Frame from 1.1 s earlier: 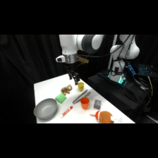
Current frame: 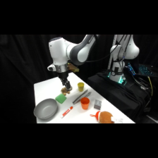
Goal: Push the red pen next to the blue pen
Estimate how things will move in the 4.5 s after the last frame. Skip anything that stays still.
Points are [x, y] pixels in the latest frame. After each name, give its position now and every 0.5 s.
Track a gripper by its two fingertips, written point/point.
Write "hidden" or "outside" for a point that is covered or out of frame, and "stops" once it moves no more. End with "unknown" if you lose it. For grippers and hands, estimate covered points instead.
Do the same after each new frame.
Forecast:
red marker pen: [67, 112] [67, 112] [67, 112] [67, 112] [67, 112] [66, 112] [66, 112] [67, 113] [68, 115] [72, 118]
black robot gripper: [69, 91]/[66, 89] [66, 97]/[65, 96] [67, 102]/[66, 101] [68, 106]/[67, 105] [68, 109]/[68, 108] [66, 109]/[65, 109] [65, 109]/[64, 109] [66, 111]/[66, 110] [68, 113]/[67, 113] [72, 119]/[71, 118]

